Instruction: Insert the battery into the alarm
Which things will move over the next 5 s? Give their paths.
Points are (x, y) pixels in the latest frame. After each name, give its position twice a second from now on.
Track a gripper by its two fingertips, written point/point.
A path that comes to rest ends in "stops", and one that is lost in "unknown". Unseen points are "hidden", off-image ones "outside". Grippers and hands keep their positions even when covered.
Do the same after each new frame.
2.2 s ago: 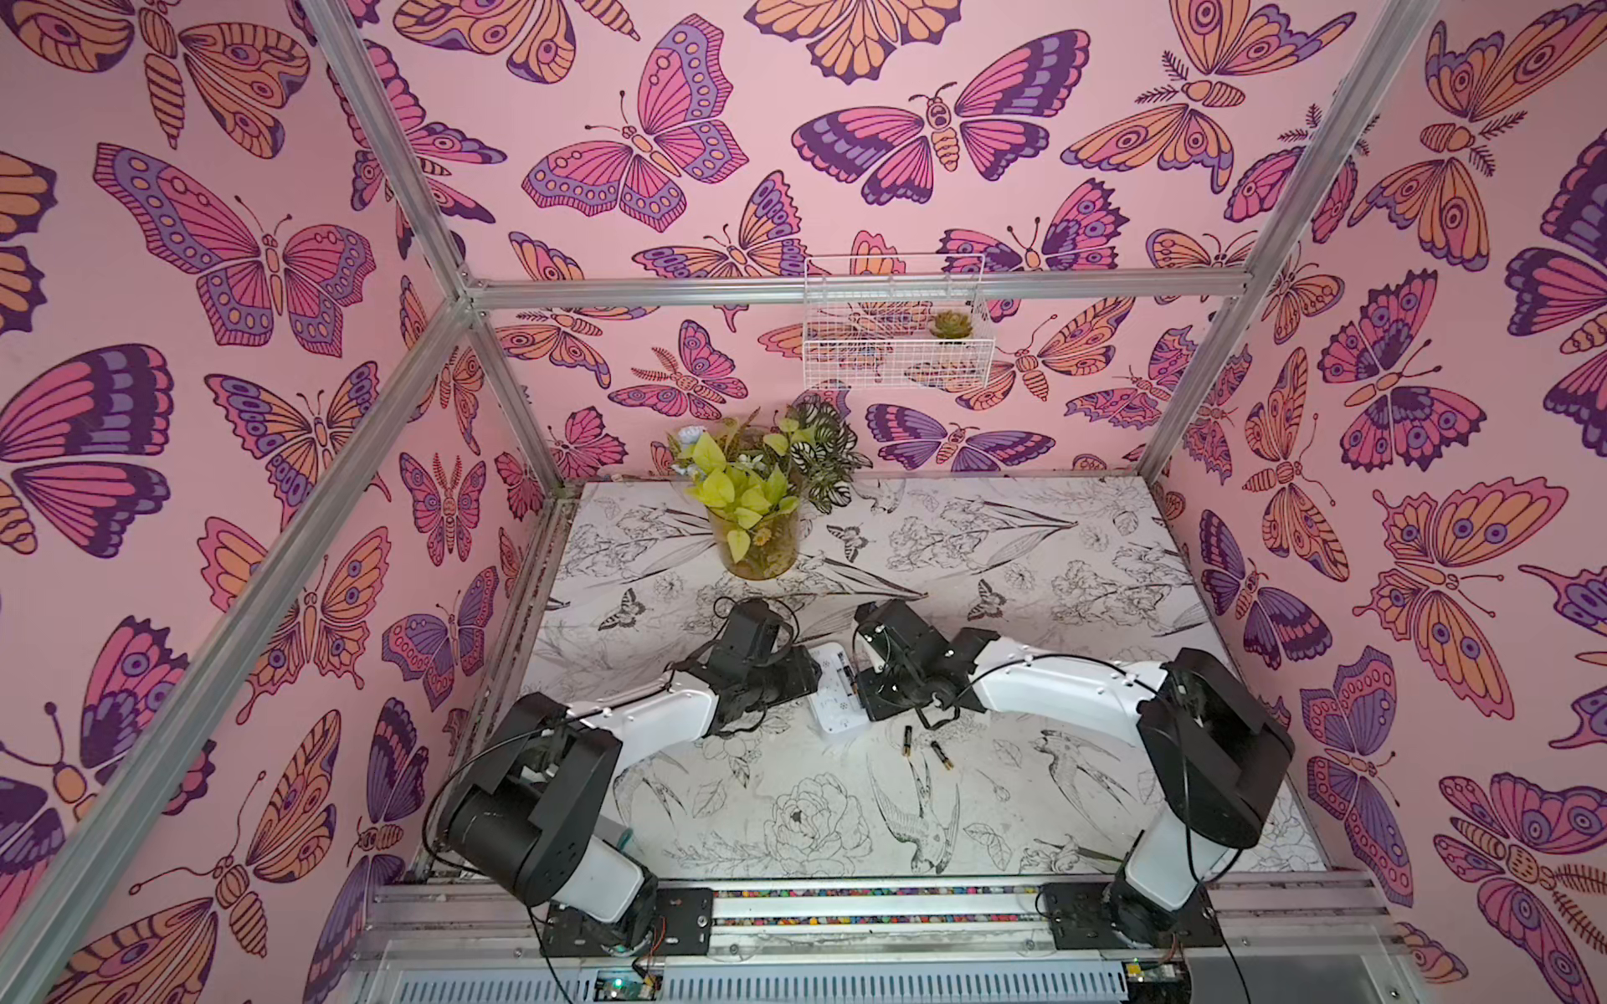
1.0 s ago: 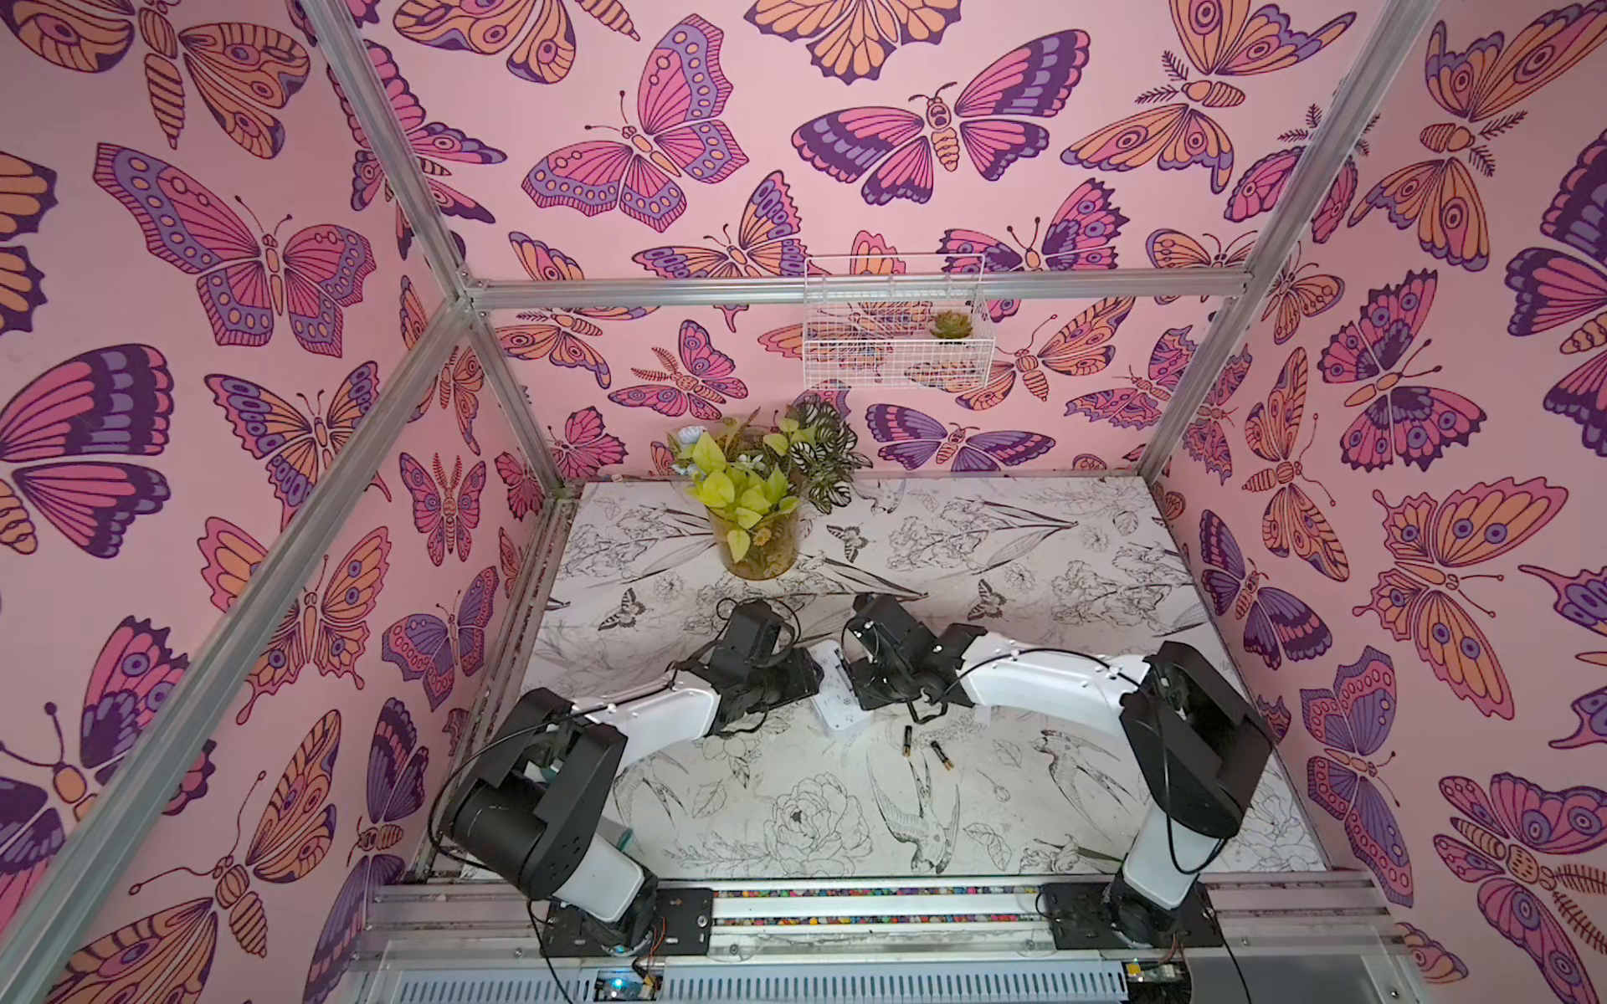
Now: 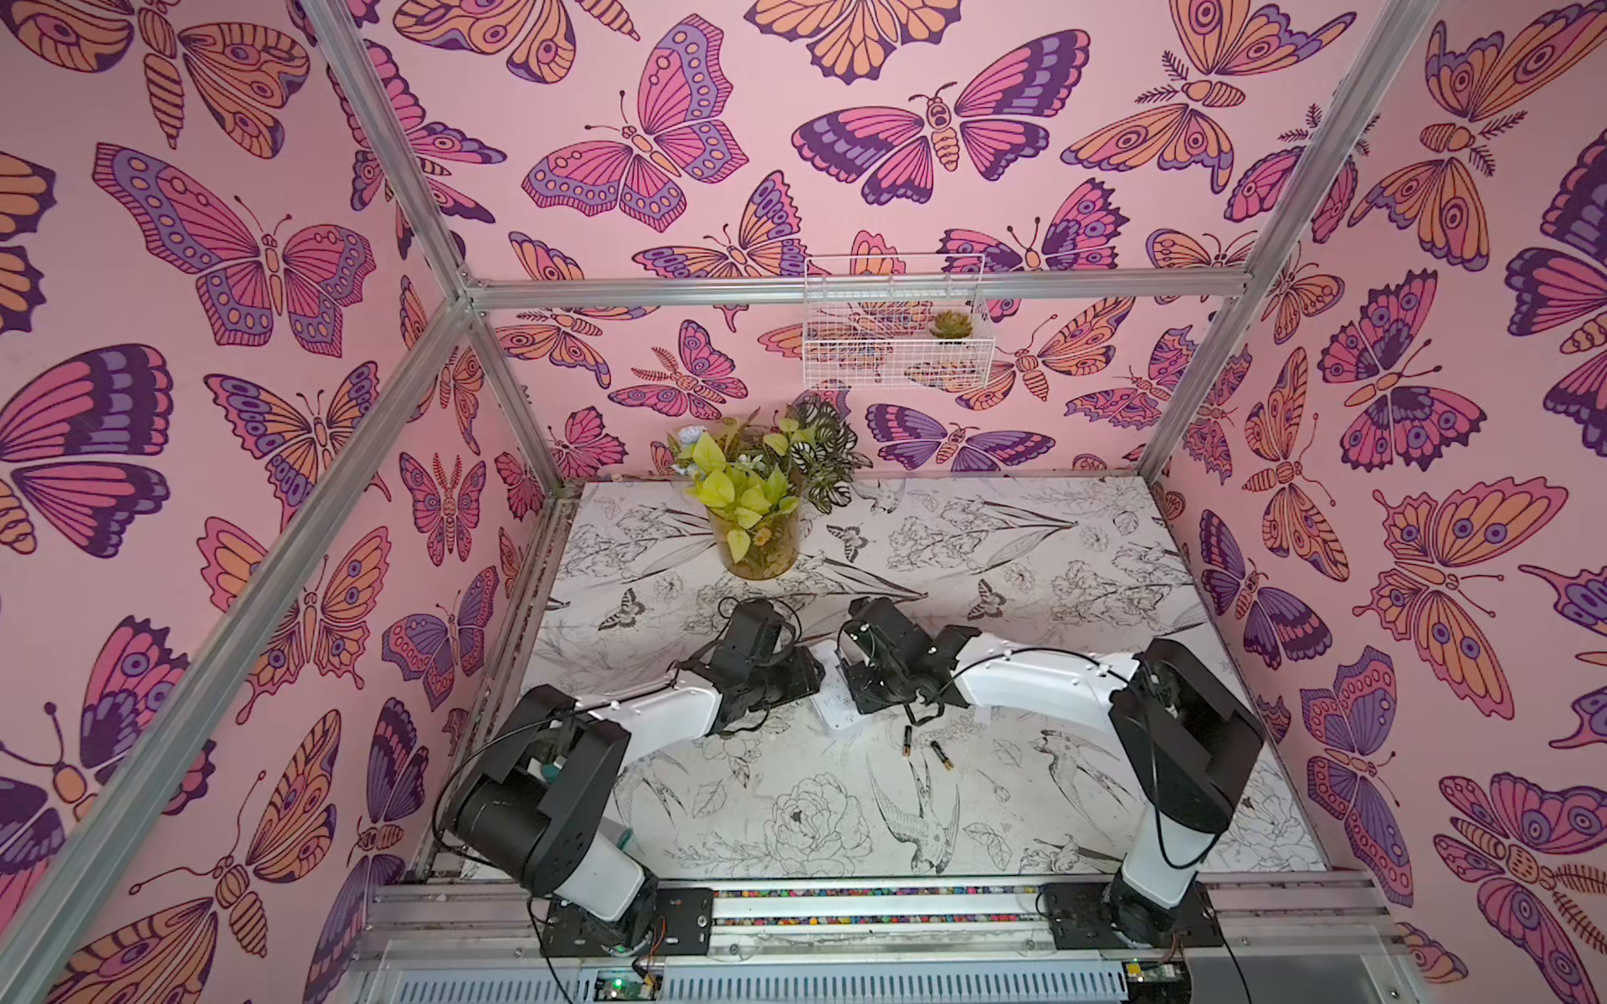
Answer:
robot's left gripper: (797, 682)/(823, 672) (800, 680)/(825, 672) (797, 682)/(824, 673) (784, 674)/(820, 664) (756, 702)/(801, 687) (736, 714)/(788, 688) (734, 718)/(784, 693) (742, 710)/(790, 686) (770, 705)/(810, 686) stops
robot's right gripper: (855, 686)/(863, 683) (847, 671)/(855, 669) (849, 667)/(861, 664) (924, 711)/(940, 707) (935, 746)/(950, 743) (934, 753)/(943, 751) (930, 763)/(940, 761) (934, 762)/(939, 761) (857, 693)/(861, 691) stops

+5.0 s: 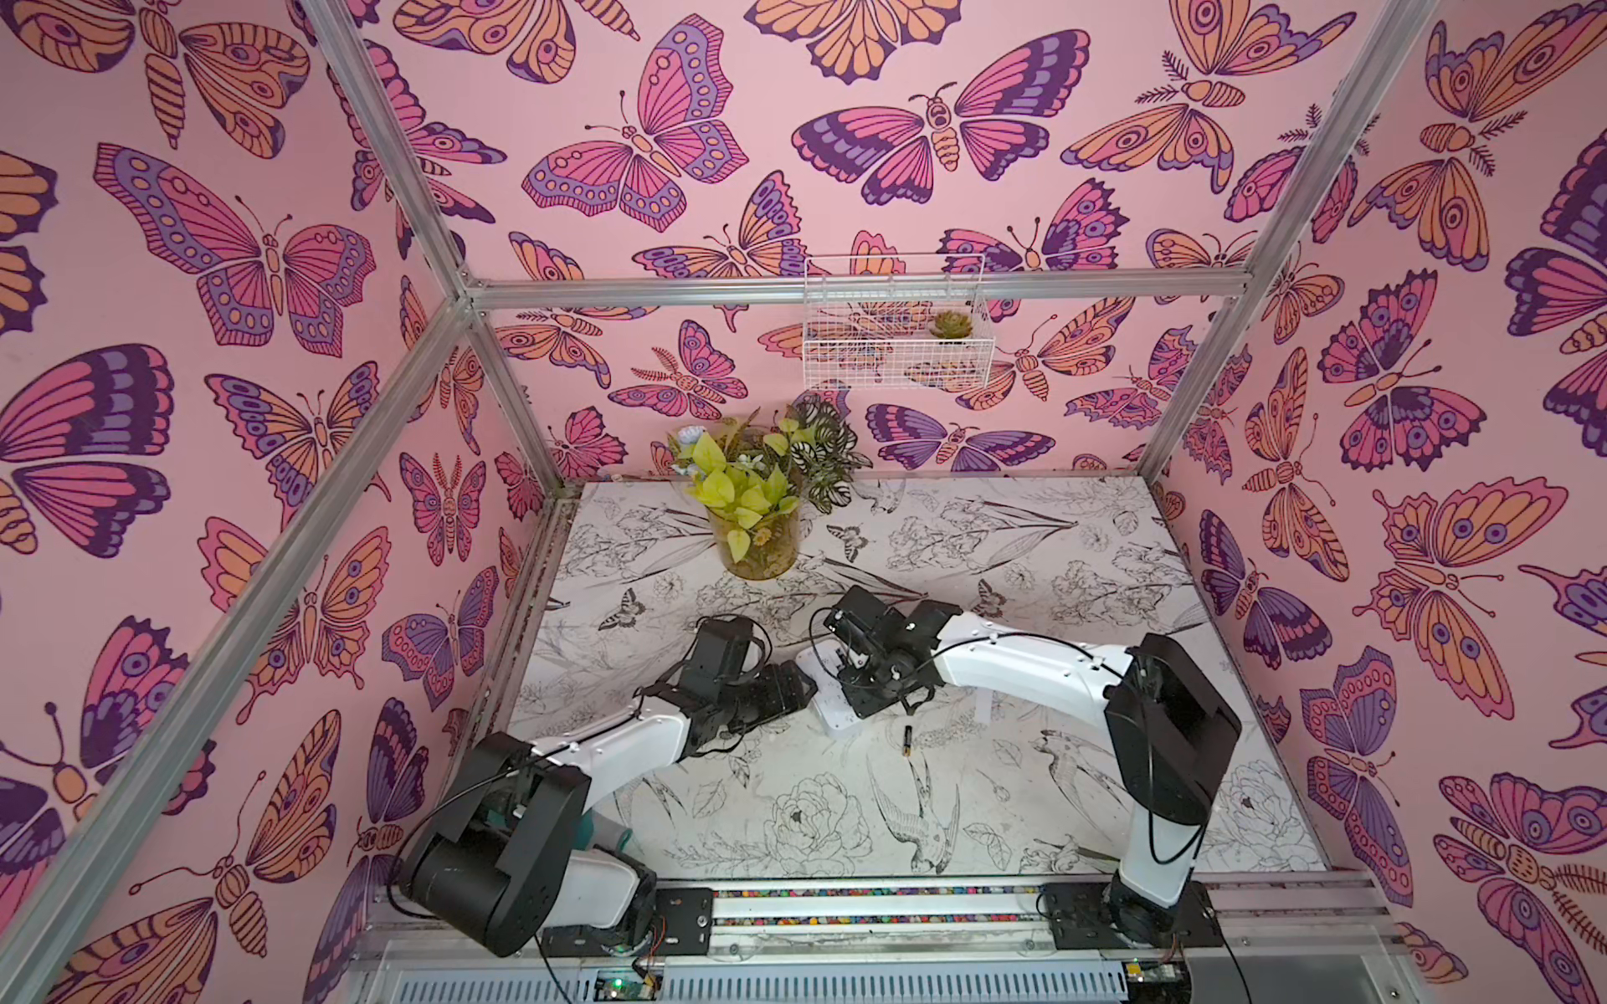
robot's left gripper: (777, 704)/(816, 687) (777, 704)/(816, 687) (777, 704)/(815, 687) (777, 700)/(816, 683) (779, 659)/(812, 644) (797, 652)/(825, 640) stops

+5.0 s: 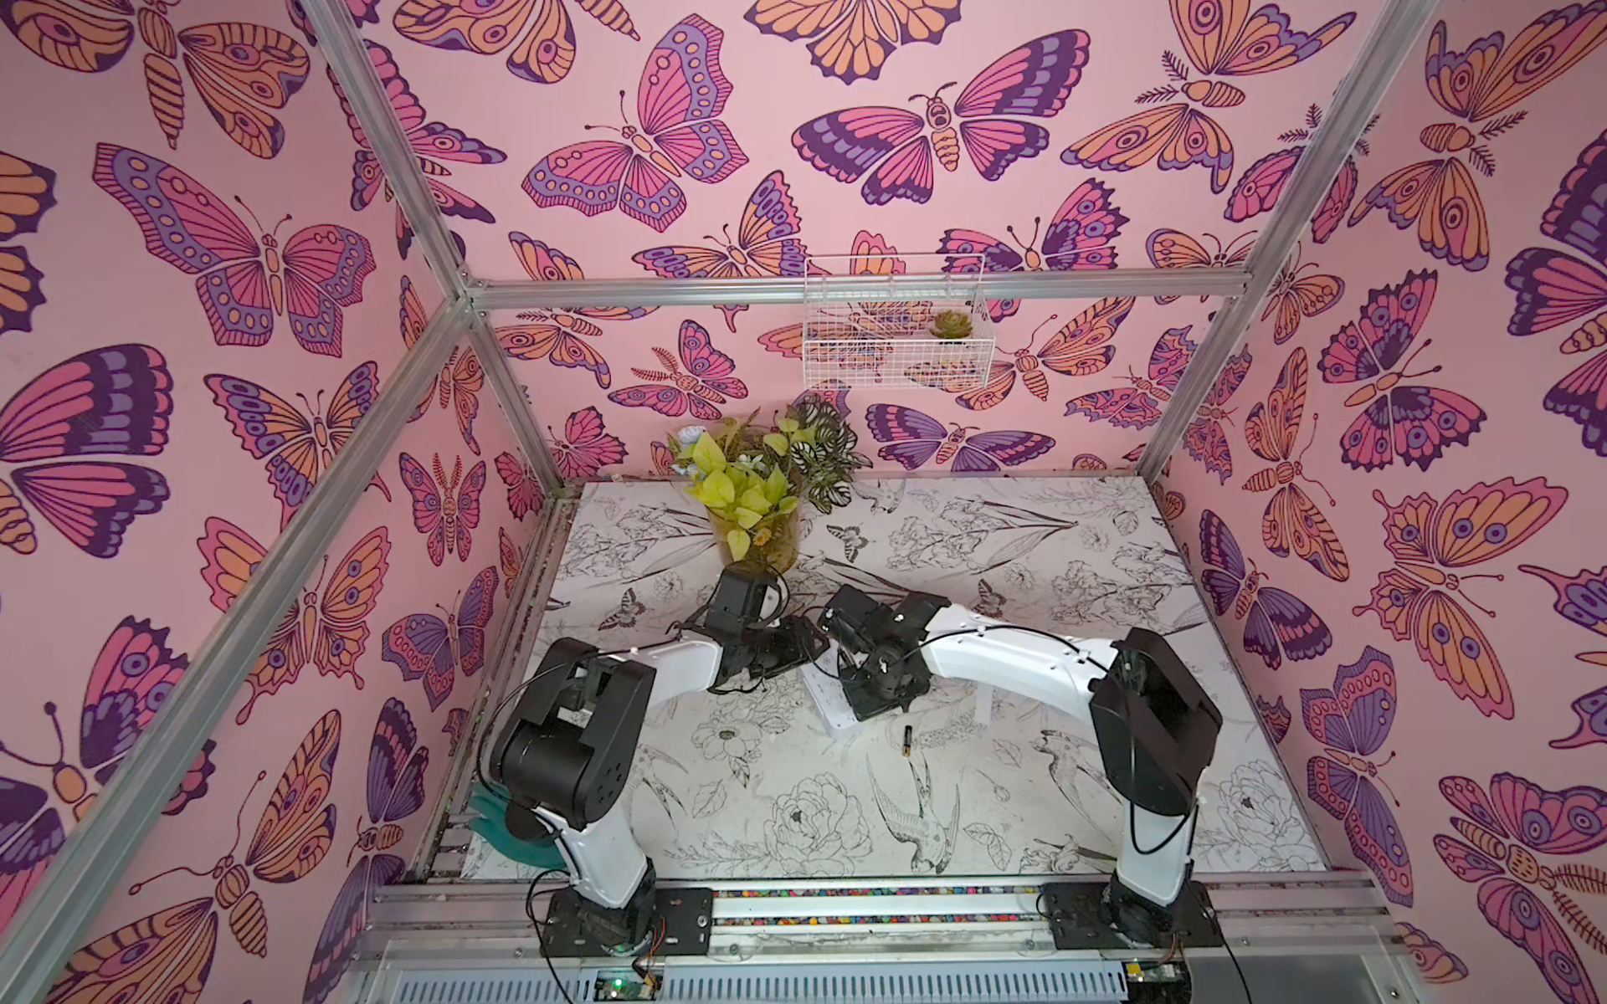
robot's left gripper: (806, 657)/(831, 646) (803, 659)/(829, 648) (799, 661)/(826, 650) (798, 662)/(825, 650) (798, 662)/(825, 650) (798, 662)/(825, 650) (799, 663)/(825, 651) (799, 663)/(826, 651) (796, 667)/(823, 655) (784, 647)/(818, 635) (783, 683)/(819, 670)
robot's right gripper: (869, 701)/(869, 701) (869, 701)/(869, 701) (866, 703)/(870, 701) (863, 697)/(873, 694) (863, 695)/(872, 692) (863, 695)/(867, 693) (862, 694)/(866, 693) (858, 682)/(858, 682) (869, 681)/(871, 681) (908, 685)/(919, 682) (897, 720)/(917, 719)

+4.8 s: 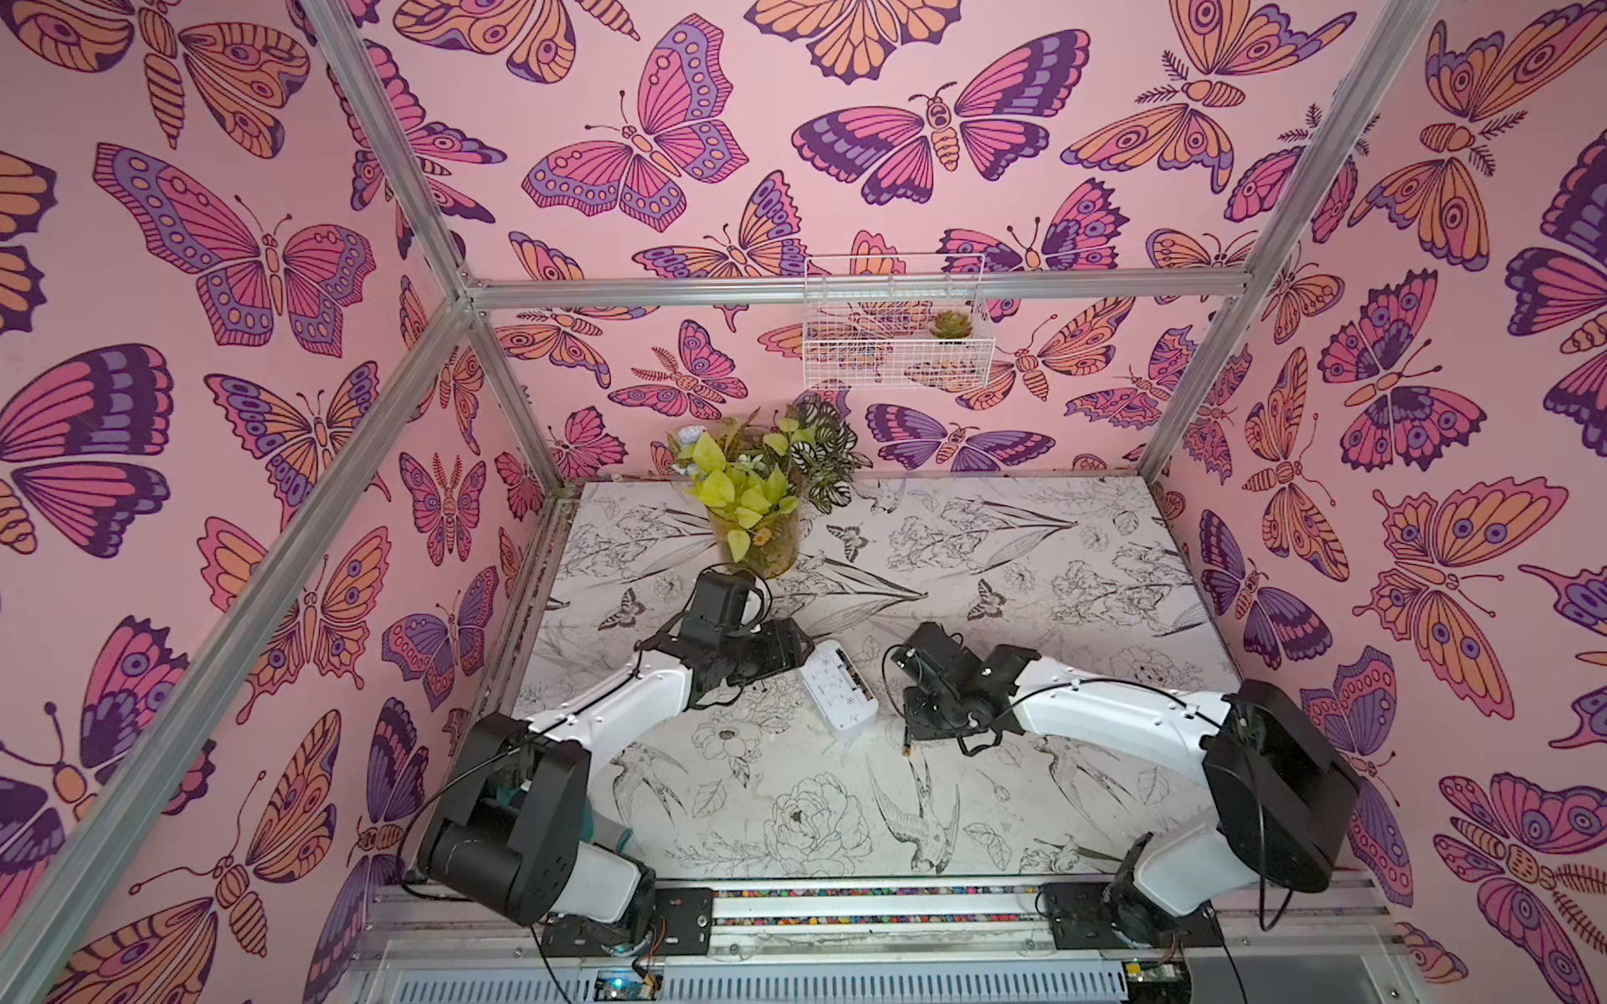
black and copper battery: (907, 740) hidden hidden hidden (899, 678) (901, 661) (900, 662) (896, 660) (896, 662) hidden hidden
robot's left gripper: (779, 659)/(814, 646) (794, 686)/(830, 674) (803, 683)/(839, 671) (808, 668)/(840, 660) (840, 684)/(871, 702) (866, 699)/(891, 736) (880, 665)/(908, 694) (892, 660)/(911, 679) (894, 660)/(908, 674) (895, 659)/(902, 665) (856, 642)/(864, 646)
robot's right gripper: (911, 718)/(932, 717) (898, 731)/(913, 730) (904, 734)/(909, 734) (922, 730)/(926, 732) (900, 666)/(902, 670) (908, 650)/(908, 655) (906, 656)/(905, 661) (902, 654)/(900, 659) (900, 655)/(900, 660) (900, 654)/(899, 659) (912, 658)/(916, 679)

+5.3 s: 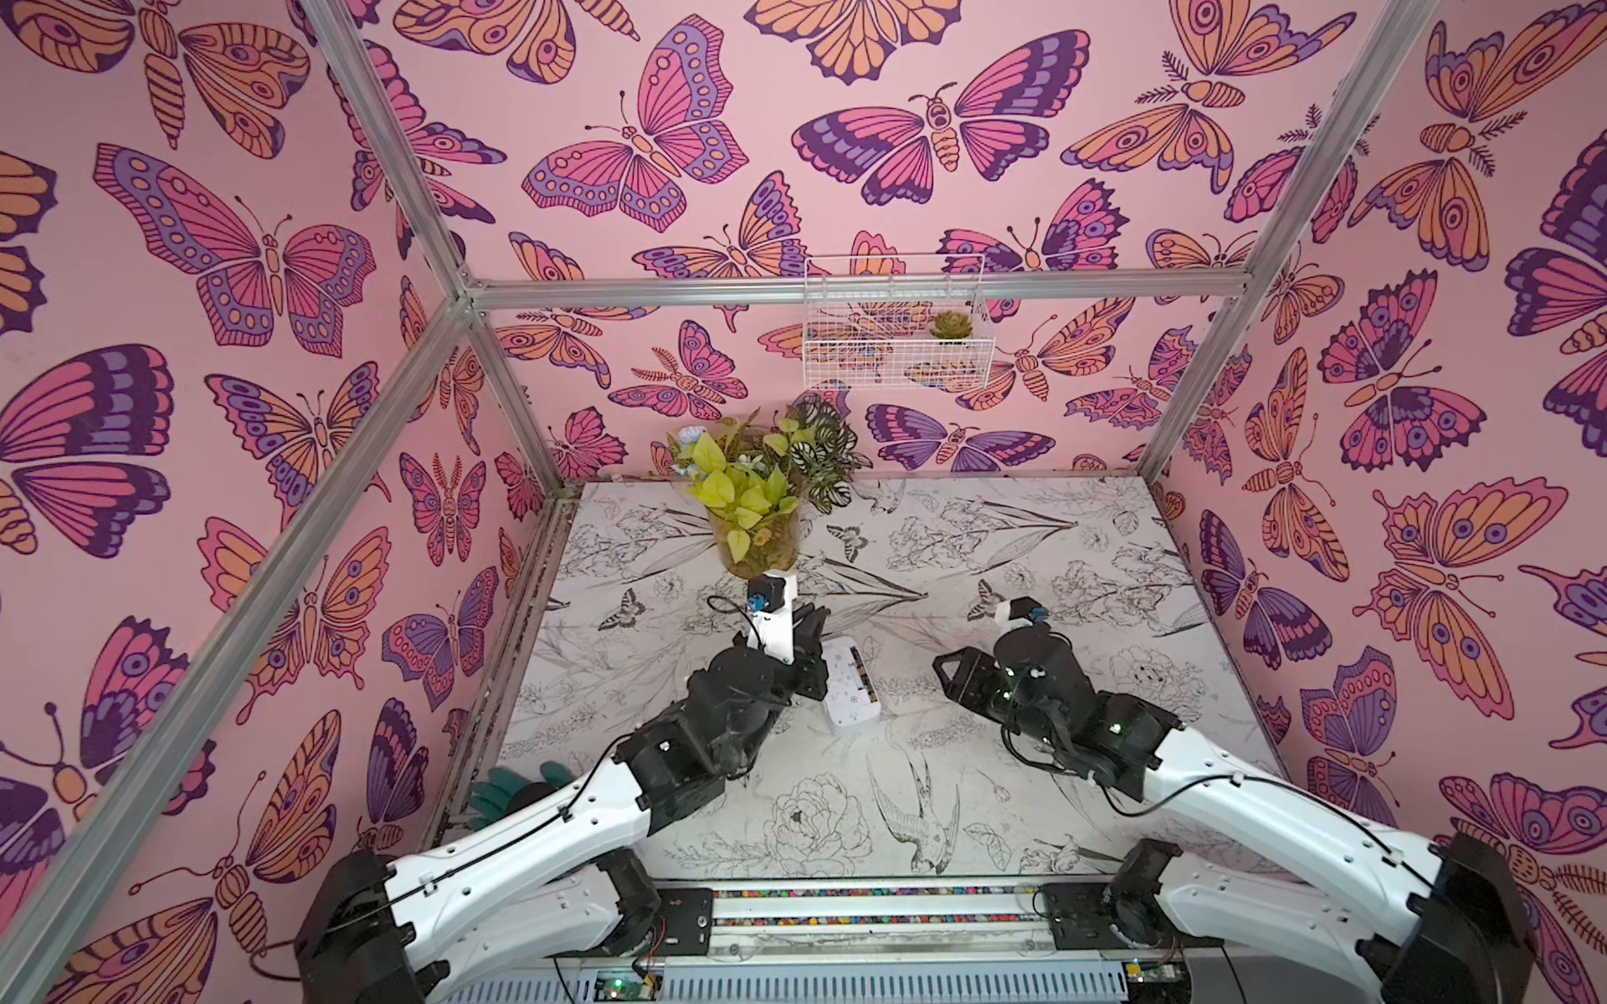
robot's left gripper: (815, 607)/(823, 609) (858, 652)/(865, 653) stops
robot's right gripper: (936, 660)/(957, 671) (936, 677)/(955, 677) (927, 684)/(946, 684) (923, 681)/(942, 681) (923, 682)/(941, 682) (923, 682)/(941, 682) (919, 686)/(939, 685) (890, 732)/(906, 726) stops

